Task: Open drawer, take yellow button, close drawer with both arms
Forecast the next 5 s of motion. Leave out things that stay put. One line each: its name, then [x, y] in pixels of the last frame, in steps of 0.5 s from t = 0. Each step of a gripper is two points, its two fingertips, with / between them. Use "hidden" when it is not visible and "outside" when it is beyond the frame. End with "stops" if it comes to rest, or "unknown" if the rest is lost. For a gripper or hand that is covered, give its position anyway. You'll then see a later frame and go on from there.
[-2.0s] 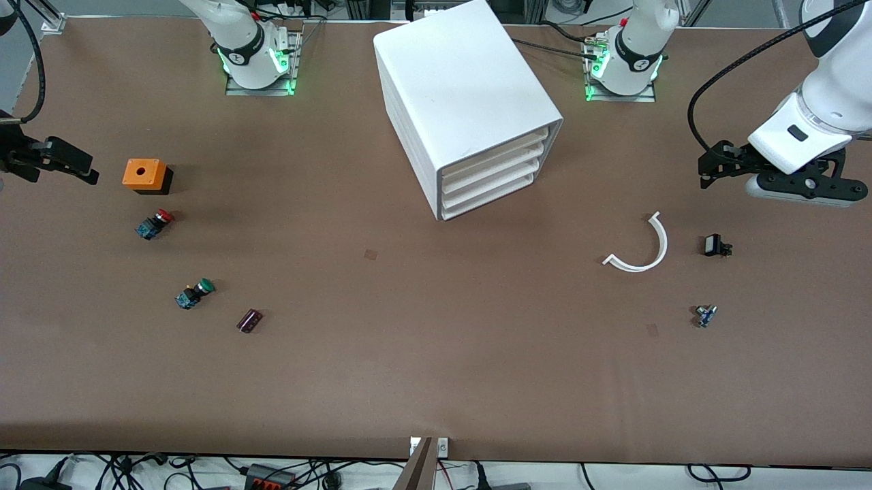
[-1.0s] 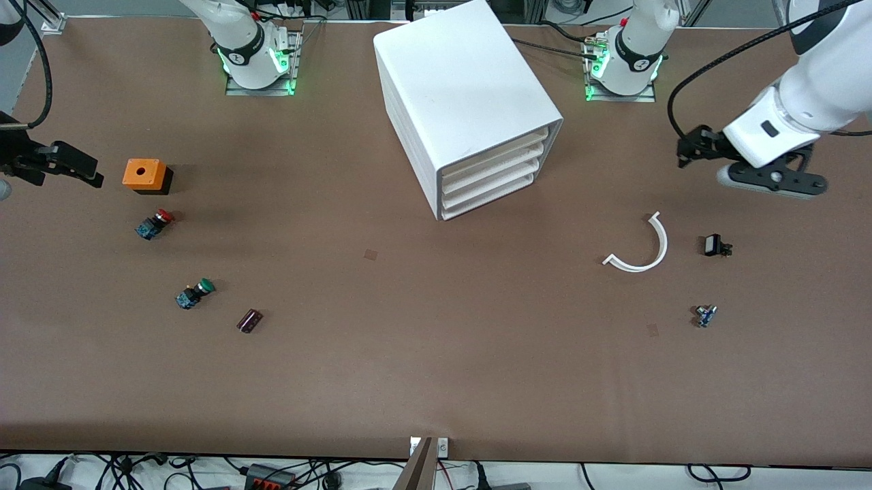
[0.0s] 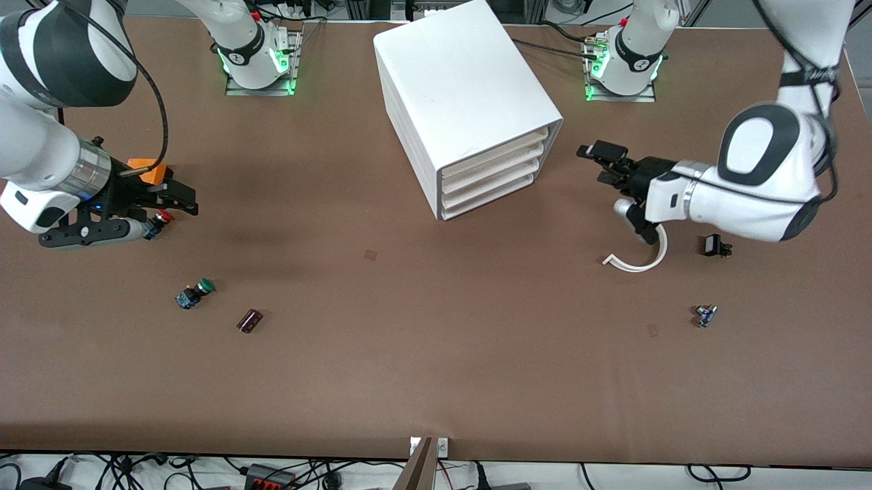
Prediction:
white top drawer: [470, 95] [470, 95] [470, 95] [470, 95] [471, 97] [492, 143] [495, 149] stops
robot's left gripper: [579, 151]/[598, 175] [546, 158]/[548, 179] [523, 140]/[521, 160] [513, 141]/[511, 151] [511, 145]/[510, 149] [539, 188]/[539, 191] [544, 202]/[544, 214] [593, 199]/[607, 218] [646, 204]/[687, 217] [678, 233]/[728, 244] [673, 235]/[722, 245]
robot's right gripper: [146, 217]/[194, 211] [171, 221]/[219, 213] [173, 221]/[221, 213] [170, 222]/[218, 214] [172, 223]/[220, 215] [204, 231]/[253, 218] [278, 249]/[326, 230] [353, 233]/[400, 212] [434, 209]/[477, 184] [471, 204]/[512, 184] [486, 206]/[525, 187]

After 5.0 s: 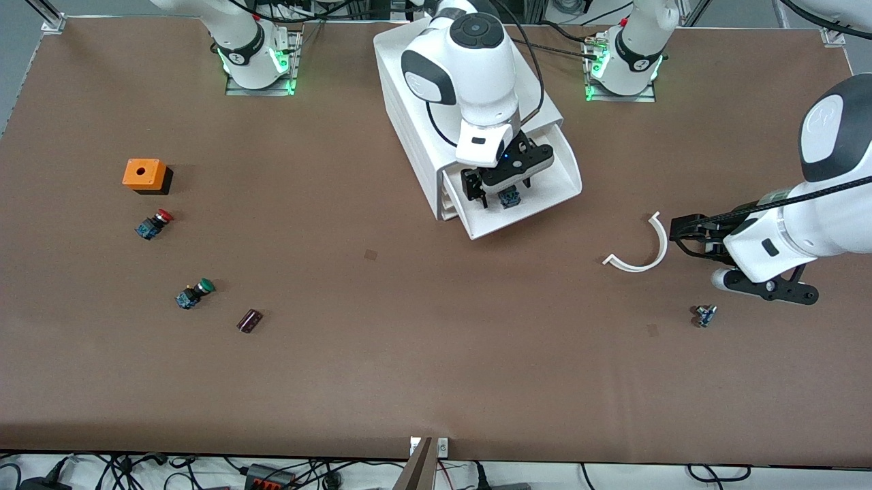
white top drawer: [496, 152] [496, 152] [496, 152] [496, 152] [496, 152] [496, 152] [496, 152] [494, 147] [487, 132] [480, 117] [473, 102]
yellow push button: [507, 189] [507, 189] [507, 190] [511, 189] [518, 187] [464, 214] [368, 259] [322, 271] [303, 269] [303, 277] [302, 285]
robot's left gripper: [673, 235]/[722, 245] [670, 236]/[720, 245] [670, 237]/[719, 244] [663, 236]/[713, 243] [660, 236]/[710, 242] [625, 256]/[671, 252] [557, 252]/[597, 242] [520, 236]/[559, 224] [493, 207]/[531, 196] [485, 181]/[523, 170] [480, 172]/[518, 161]
robot's right gripper: [486, 206]/[526, 187] [489, 208]/[526, 192] [495, 207]/[523, 194] [503, 202]/[520, 195] [511, 201]/[529, 193] [455, 229]/[476, 224] [352, 272]/[372, 269] [313, 279]/[332, 276] [299, 281]/[316, 277] [289, 299]/[305, 295] [290, 300]/[305, 296]

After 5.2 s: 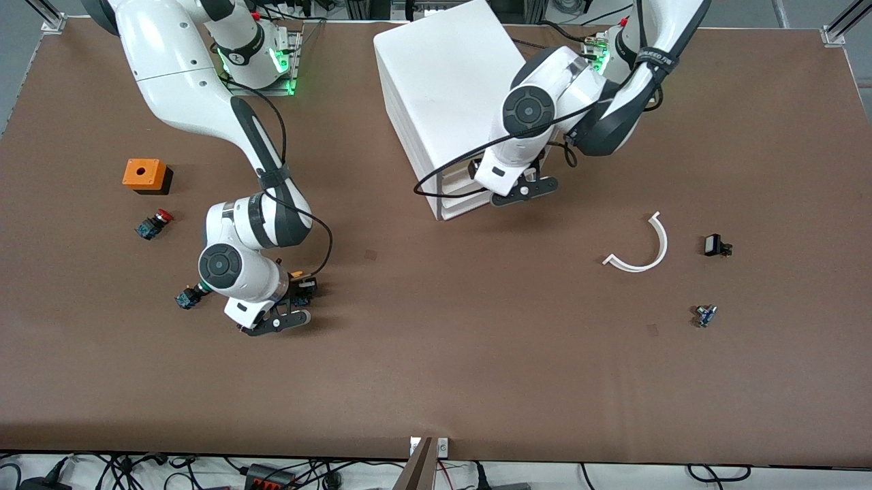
robot's left gripper: [483, 174]/[522, 162] [551, 203]/[595, 197] [640, 213]/[693, 215] [695, 200]/[748, 201] [711, 200]/[763, 201] [702, 191]/[754, 192] [701, 185]/[753, 188] [699, 178]/[751, 182] stops
robot's right gripper: [291, 300]/[306, 296] [262, 303]/[299, 295] [223, 269]/[268, 269] [147, 251]/[198, 255] [83, 241]/[136, 248] [7, 209]/[61, 215] [13, 195]/[71, 201] [30, 172]/[86, 177] [36, 168]/[92, 172] stops

